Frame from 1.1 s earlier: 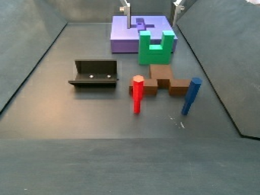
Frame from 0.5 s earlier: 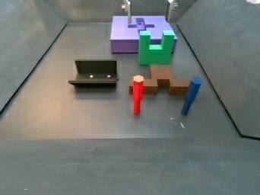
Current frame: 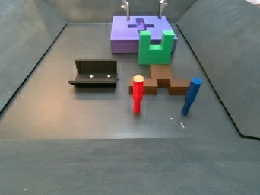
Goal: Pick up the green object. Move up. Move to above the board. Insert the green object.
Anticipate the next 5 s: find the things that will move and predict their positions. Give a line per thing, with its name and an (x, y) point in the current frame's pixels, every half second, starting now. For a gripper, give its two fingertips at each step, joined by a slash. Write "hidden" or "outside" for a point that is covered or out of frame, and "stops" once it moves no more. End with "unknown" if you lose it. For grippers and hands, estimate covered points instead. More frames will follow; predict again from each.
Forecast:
green U-shaped block: (156, 48) (156, 48) (156, 48) (156, 48) (156, 48) (155, 48) (154, 47) (153, 45) (153, 45) (154, 33) hidden
gripper: (128, 18)/(157, 18) (128, 23)/(156, 22) (125, 33)/(152, 32) (127, 40)/(154, 39) (128, 44)/(154, 43) (128, 45)/(154, 44) (135, 44)/(147, 43) (133, 42)/(145, 41) (135, 44)/(146, 43) (135, 30)/(147, 29) outside

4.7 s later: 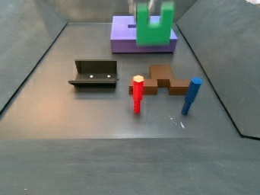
green U-shaped block: (154, 25) hidden hidden hidden hidden (140, 0) (140, 8) (141, 11) (143, 13) (144, 14) (144, 18)
gripper: (134, 22)/(147, 21) outside outside outside outside outside (124, 2)/(134, 3) (124, 6)/(134, 6) (128, 6)/(138, 7) (128, 8)/(138, 9) (128, 13)/(138, 13)

